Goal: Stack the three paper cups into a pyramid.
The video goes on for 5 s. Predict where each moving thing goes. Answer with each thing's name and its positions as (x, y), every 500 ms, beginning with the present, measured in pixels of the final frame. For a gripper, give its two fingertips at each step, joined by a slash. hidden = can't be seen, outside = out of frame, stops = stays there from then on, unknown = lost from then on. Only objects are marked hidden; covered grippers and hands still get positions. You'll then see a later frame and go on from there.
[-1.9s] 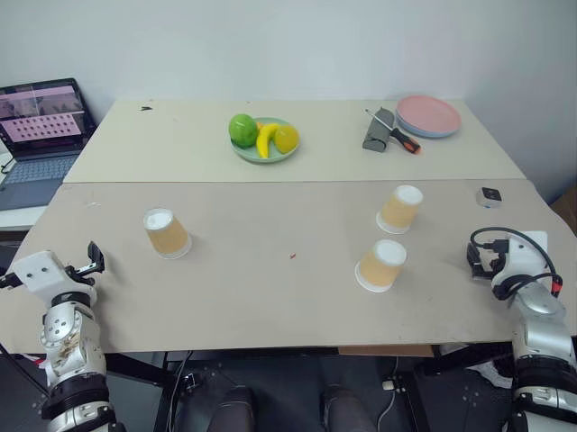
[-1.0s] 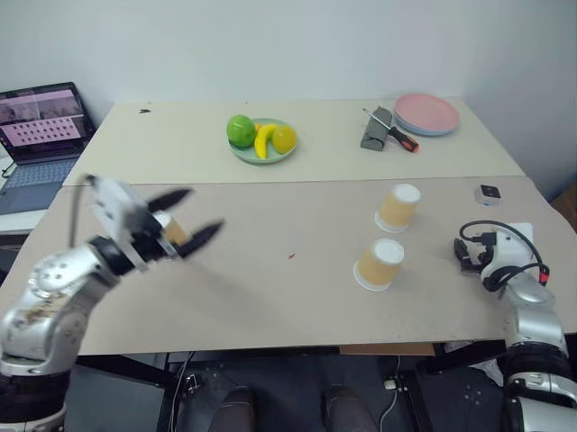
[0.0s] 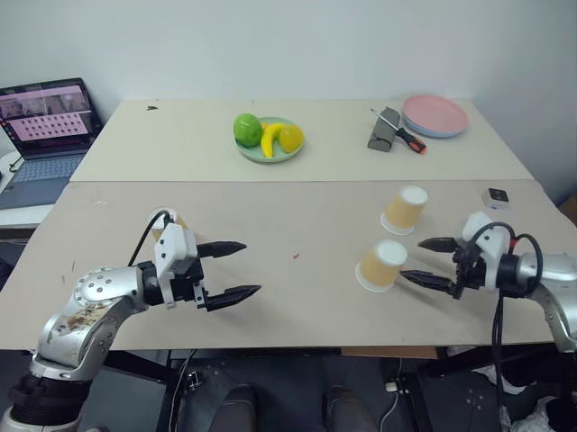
tan paper cup: (380, 266) (376, 264) (373, 263) (369, 259) (305, 250) (277, 246) stops
left gripper: (261, 286)/(247, 246) (260, 283)/(245, 243) (258, 279)/(243, 240) (257, 276)/(241, 238) (257, 276)/(239, 236) (255, 277)/(237, 238) (255, 277)/(236, 238) (253, 275)/(232, 238) (255, 271)/(232, 235) (255, 268)/(233, 232) (253, 266)/(230, 230)
right gripper: (399, 273)/(417, 244) (389, 269)/(406, 242) (379, 266)/(395, 240) (370, 262)/(384, 237) (305, 252)/(314, 226) (277, 252)/(282, 221) (301, 251)/(301, 217) (373, 229)/(398, 210) (391, 208)/(423, 196) (383, 199)/(416, 188) (384, 194)/(411, 187)

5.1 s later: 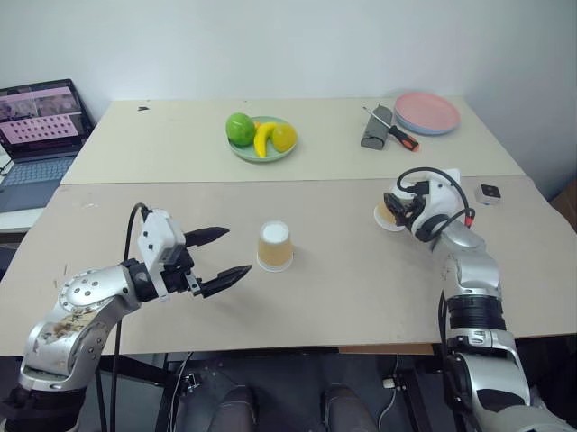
tan paper cup: (396, 207) (384, 217) (358, 235) (330, 241) (305, 243) (305, 246) (305, 249) (309, 249) stops
tan paper cup: (168, 234) (168, 234) (168, 234) (168, 234) (168, 234) (168, 234) (168, 234) (171, 233) (177, 230) stops
left gripper: (252, 266)/(230, 229) (254, 265)/(231, 229) (255, 263)/(232, 227) (256, 262)/(232, 226) (256, 261)/(233, 226) (255, 261)/(232, 227) (248, 259)/(221, 229) (210, 246)/(170, 238) (189, 230)/(142, 233) (197, 214)/(151, 217) (185, 215)/(142, 220)
right gripper: (385, 193)/(410, 187) (375, 208)/(398, 194) (351, 232)/(369, 206) (323, 241)/(336, 213) (297, 245)/(307, 216) (296, 246)/(305, 217) (298, 242)/(306, 211) (316, 233)/(327, 198) (337, 220)/(351, 185) (343, 222)/(358, 188) (344, 222)/(360, 189)

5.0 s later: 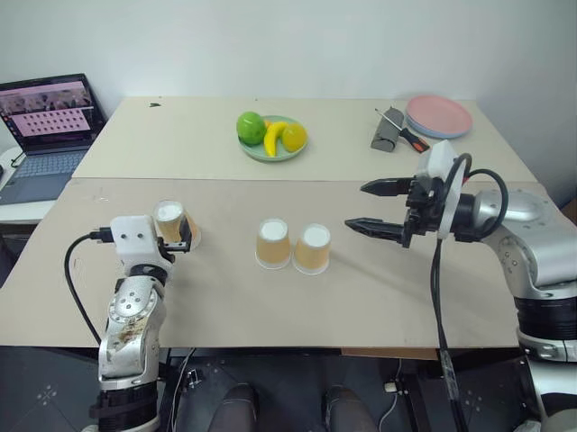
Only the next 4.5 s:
tan paper cup: (178, 227) (179, 227) (186, 223) (196, 188) (275, 169) (290, 199) (292, 207) (289, 216) stops
left gripper: (185, 215)/(142, 220) (195, 216)/(155, 216) (204, 211)/(169, 211) (210, 177)/(176, 175) (286, 173)/(269, 152) (299, 204)/(288, 176) (302, 213)/(292, 185) (299, 218)/(297, 183) (295, 158)/(296, 127) (185, 121)/(144, 124)
right gripper: (344, 222)/(360, 189) (344, 225)/(360, 192) (344, 224)/(361, 191) (342, 225)/(359, 193) (341, 229)/(363, 202) (342, 233)/(369, 210) (347, 231)/(375, 208) (347, 231)/(375, 208) (347, 232)/(374, 210) (357, 222)/(385, 203)

